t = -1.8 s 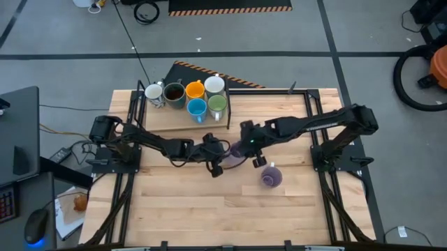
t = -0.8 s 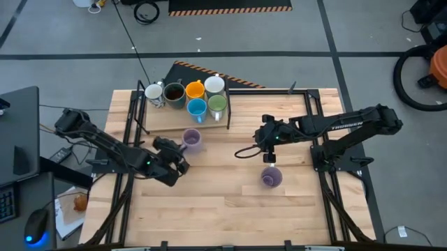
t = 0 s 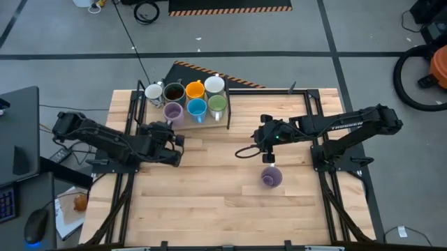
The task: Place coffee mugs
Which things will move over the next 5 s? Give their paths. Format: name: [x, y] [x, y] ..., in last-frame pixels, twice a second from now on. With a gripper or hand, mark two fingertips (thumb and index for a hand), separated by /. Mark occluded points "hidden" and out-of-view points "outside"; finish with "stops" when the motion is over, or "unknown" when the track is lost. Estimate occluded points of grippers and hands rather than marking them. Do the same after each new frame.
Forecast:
purple mug with white handle: [272, 176] [272, 176] [272, 176] [272, 176] [272, 176] [272, 176] [272, 176] [271, 177] [261, 176] [258, 176] [258, 176]
robot's left gripper: [170, 122]/[173, 123] [174, 120]/[176, 120] [177, 120]/[179, 121] [176, 121]/[182, 122] [180, 119]/[188, 123] [209, 129]/[212, 137] [225, 149]/[224, 158] [226, 155]/[225, 164] [236, 163]/[235, 171] [238, 166]/[237, 174] [240, 163]/[239, 172]
robot's right gripper: [252, 146]/[252, 138] [251, 146]/[251, 138] [250, 148]/[250, 140] [251, 150]/[250, 142] [255, 152]/[255, 144] [263, 165]/[262, 157] [282, 163]/[284, 156] [283, 177]/[285, 170] [269, 172]/[270, 165] [255, 164]/[255, 157] [254, 158]/[254, 150]

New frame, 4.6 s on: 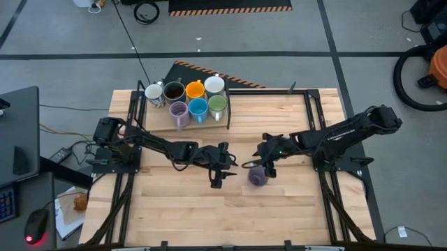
purple mug with white handle: [258, 176] [258, 176] [257, 176] [255, 179] [253, 181] [252, 182] [252, 182] [252, 181] [248, 175] [238, 166] [225, 164]
robot's left gripper: [238, 166]/[237, 174] [240, 163]/[239, 172] [241, 166]/[240, 174] [234, 167]/[234, 175] [234, 168]/[234, 176] [238, 169]/[236, 176] [243, 172]/[239, 179] [243, 177]/[240, 181] [239, 178]/[239, 180] [227, 170]/[228, 173] [218, 171]/[219, 174]
robot's right gripper: [254, 163]/[254, 156] [258, 156]/[258, 149] [264, 164]/[264, 158] [249, 172]/[248, 165] [242, 171]/[239, 164] [257, 163]/[256, 156] [262, 168]/[260, 161] [260, 167]/[259, 160] [260, 166]/[259, 158] [260, 164]/[259, 156] [258, 161]/[257, 154]

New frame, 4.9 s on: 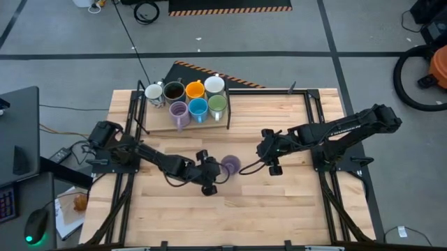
purple mug with white handle: [230, 165] [207, 158] [184, 149] [167, 138] [158, 127] [158, 118] [157, 115] [157, 113] stops
robot's left gripper: [219, 170]/[220, 173] [202, 167]/[203, 170] [177, 158]/[179, 160] [162, 151]/[164, 152] [155, 137]/[158, 138] [156, 129]/[159, 130] [156, 126]/[158, 127] [157, 124]/[160, 125] [156, 123]/[162, 124] [156, 119]/[163, 122] [184, 132]/[189, 139]
robot's right gripper: [259, 162]/[257, 154] [257, 161]/[256, 154] [256, 161]/[255, 153] [256, 161]/[255, 153] [256, 161]/[255, 153] [256, 163]/[254, 155] [256, 163]/[254, 156] [256, 164]/[254, 156] [256, 164]/[254, 157] [259, 157]/[258, 149] [266, 150]/[266, 142]

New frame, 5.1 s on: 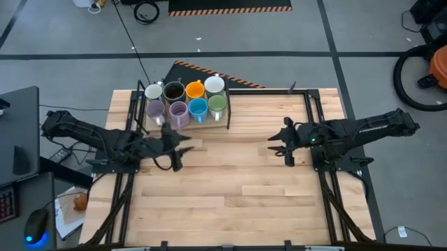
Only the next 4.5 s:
human hand: outside outside outside outside outside outside outside [13, 243]/[26, 237] [16, 239]/[29, 227] [20, 234]/[31, 217]
robot's left gripper: [190, 137]/[193, 145] [192, 136]/[192, 145] [183, 142]/[182, 148] [169, 148]/[168, 151] [167, 159]/[166, 161] stops
robot's right gripper: [268, 148]/[268, 141] [278, 132]/[279, 125] [285, 127]/[286, 120] [288, 125]/[289, 119] stops

